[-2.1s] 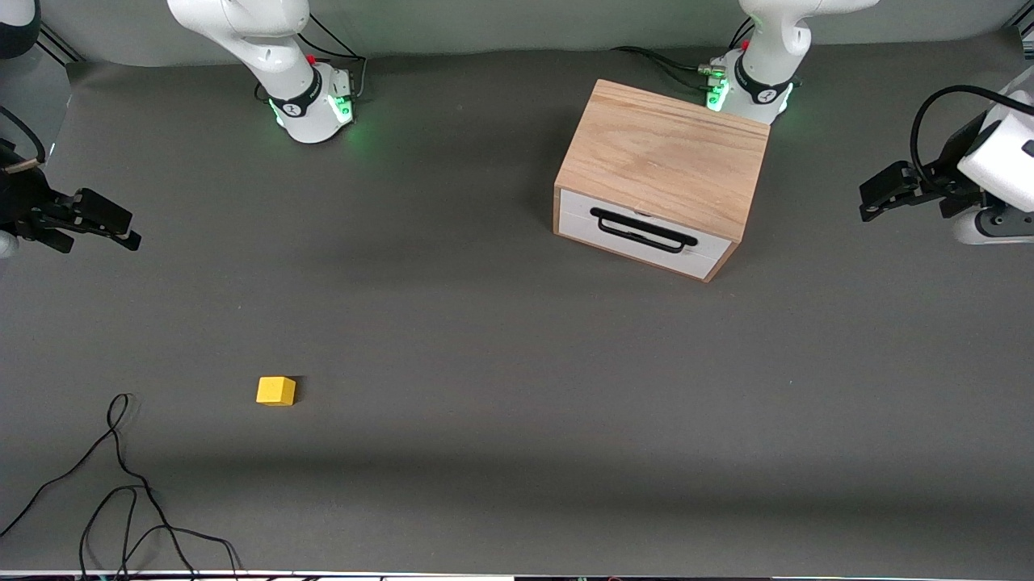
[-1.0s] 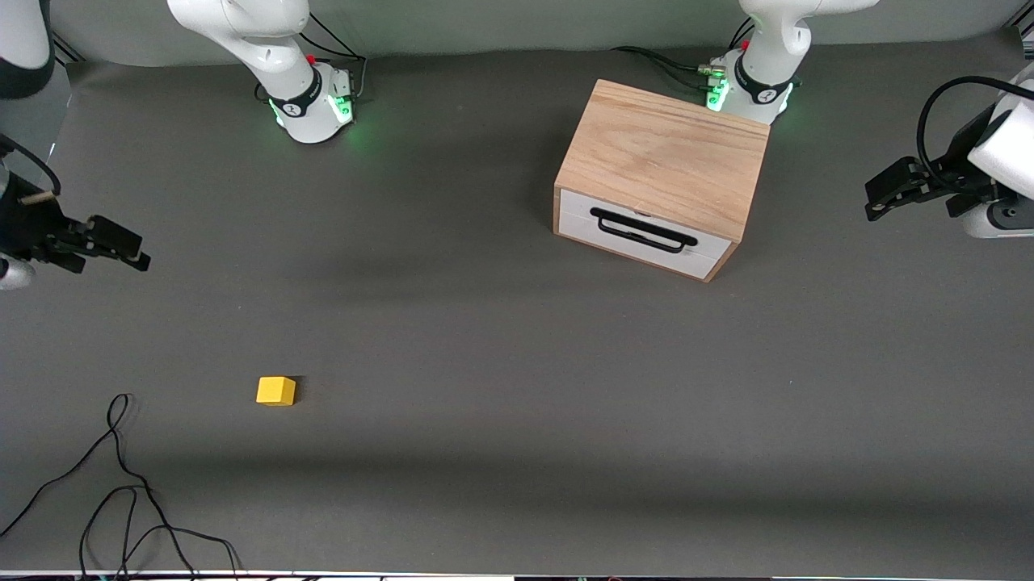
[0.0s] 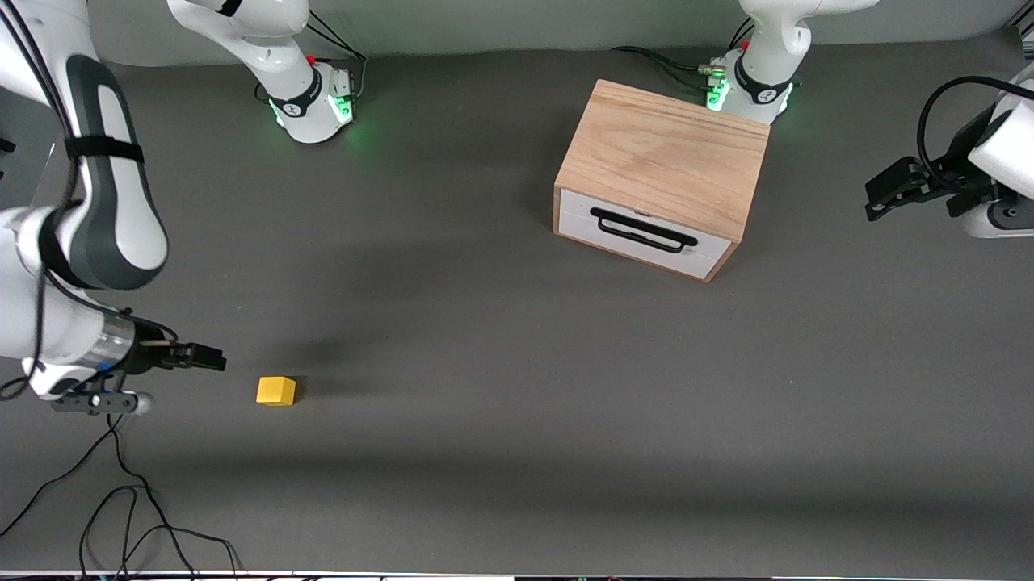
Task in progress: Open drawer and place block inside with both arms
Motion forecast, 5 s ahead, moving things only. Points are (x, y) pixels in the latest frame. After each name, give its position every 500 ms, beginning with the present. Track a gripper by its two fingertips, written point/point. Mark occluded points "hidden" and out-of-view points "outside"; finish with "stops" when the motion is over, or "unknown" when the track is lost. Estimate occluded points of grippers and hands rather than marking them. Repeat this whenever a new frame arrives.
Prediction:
yellow block: (276, 391) (276, 391) (276, 391) (276, 391) (276, 391) (276, 391) (276, 391) (276, 391) (241, 376) (204, 361) (166, 346)
robot's left gripper: (872, 214)/(948, 210) (872, 214)/(948, 210) (869, 219)/(942, 210) (794, 263)/(847, 229) (703, 294)/(728, 243) (663, 294)/(669, 244) (639, 280)/(650, 234) (644, 280)/(660, 237) (648, 285)/(666, 243) (646, 286)/(664, 245) (639, 298)/(658, 257)
robot's right gripper: (175, 364)/(222, 365) (218, 390)/(262, 392) (239, 401)/(282, 404) (249, 398)/(290, 402) (251, 395)/(292, 399) (254, 395)/(293, 399) (267, 395)/(290, 397) (267, 395)/(290, 397) (253, 402)/(277, 403) (204, 386)/(231, 387) (157, 354)/(189, 354)

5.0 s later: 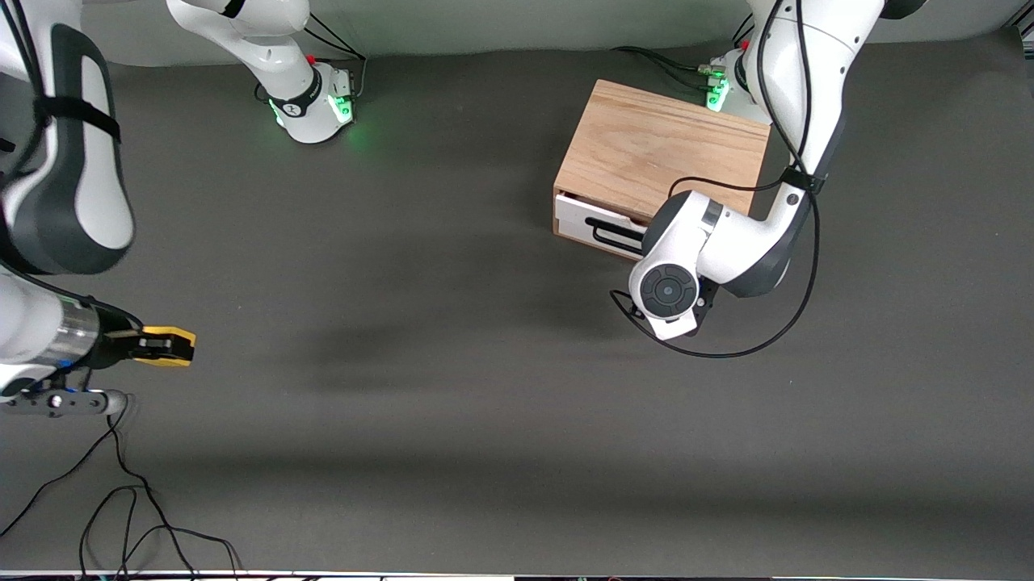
yellow block: (165, 345) (170, 337) (228, 318) (344, 294) (452, 278) (556, 249) (599, 230) (602, 230) (598, 242) stops
white-fronted drawer with black handle: (640, 236) (637, 243) (634, 249) stops
robot's left gripper: (639, 299)/(657, 258) (641, 323)/(660, 280) (639, 335)/(661, 292) (638, 344)/(661, 302) (665, 385)/(689, 340) (715, 360)/(757, 322) (873, 278)/(933, 260) (879, 227)/(954, 221) (863, 209)/(937, 215) (893, 186)/(965, 191) (874, 184)/(947, 193)
robot's right gripper: (156, 353)/(188, 353) (150, 344)/(182, 344) (231, 329)/(264, 331) (318, 311)/(351, 315) (446, 282)/(478, 288) (544, 247)/(574, 254) (587, 227)/(614, 235) (586, 228)/(612, 237) (578, 240)/(603, 249) (577, 245)/(609, 254) (580, 242)/(625, 253)

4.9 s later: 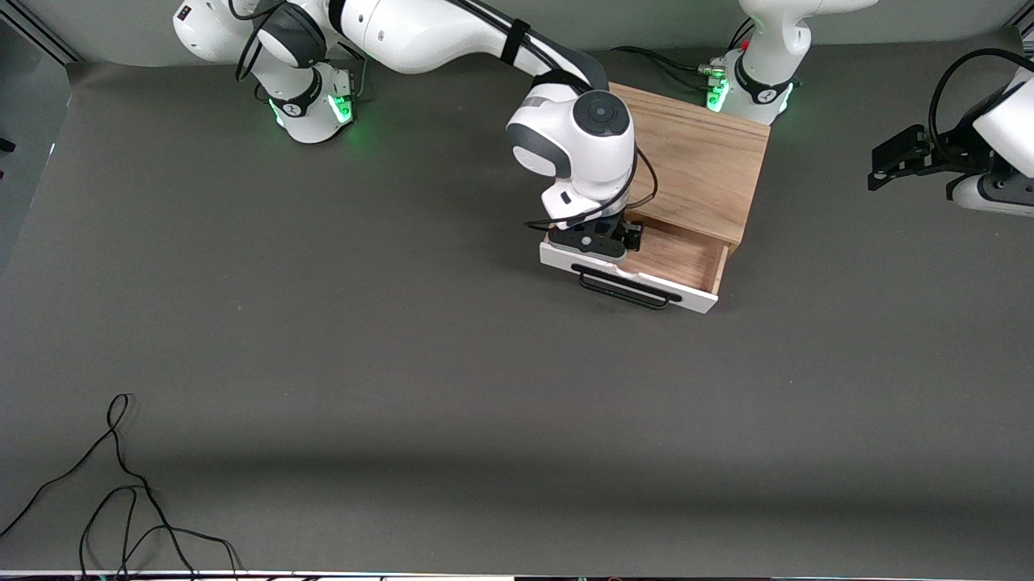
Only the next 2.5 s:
robot's right gripper: (581, 245)/(620, 254) (552, 237)/(603, 252) (391, 259)/(444, 277) (163, 267)/(215, 281) (90, 248)/(147, 253) (101, 239)/(158, 240)

